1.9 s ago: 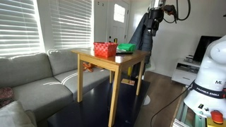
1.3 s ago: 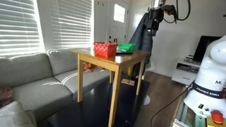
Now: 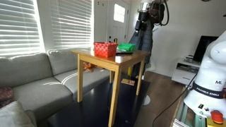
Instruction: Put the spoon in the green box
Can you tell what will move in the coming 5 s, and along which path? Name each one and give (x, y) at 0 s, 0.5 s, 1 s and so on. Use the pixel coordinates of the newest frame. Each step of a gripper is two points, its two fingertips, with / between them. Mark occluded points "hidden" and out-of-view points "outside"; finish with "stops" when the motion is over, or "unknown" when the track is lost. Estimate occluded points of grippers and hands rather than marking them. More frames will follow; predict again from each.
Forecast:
metal spoon: (119, 50) (119, 50) (119, 50) (119, 50) (119, 50) (119, 50) (119, 50) (120, 47) (123, 42) (125, 37) (130, 31)
gripper: (141, 36)/(137, 36) (133, 39)/(128, 39) (128, 43)/(123, 44) (125, 46)/(121, 47) (122, 49)/(120, 49) (122, 50)/(120, 50) (122, 50)/(121, 51) (122, 50)/(121, 51) (122, 46)/(121, 46) (130, 38)/(130, 38) (136, 30)/(136, 30)

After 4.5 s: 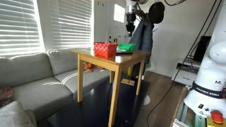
metal spoon: (125, 37) (130, 31) (131, 29) (132, 29) (133, 32) (135, 35) (134, 38) (133, 41) (131, 44) (130, 45) hidden
gripper: (131, 37)/(130, 37) (136, 30)/(136, 30) (137, 29)/(136, 29) (137, 29)/(136, 29) (141, 30)/(141, 30) (140, 35)/(140, 35) (138, 39)/(138, 39) (136, 42)/(136, 42) (134, 44)/(134, 44) stops

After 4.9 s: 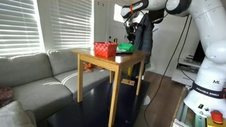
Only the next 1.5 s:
gripper: (134, 45)/(133, 45) (135, 42)/(132, 42) (136, 33)/(131, 34) (140, 22)/(134, 21)

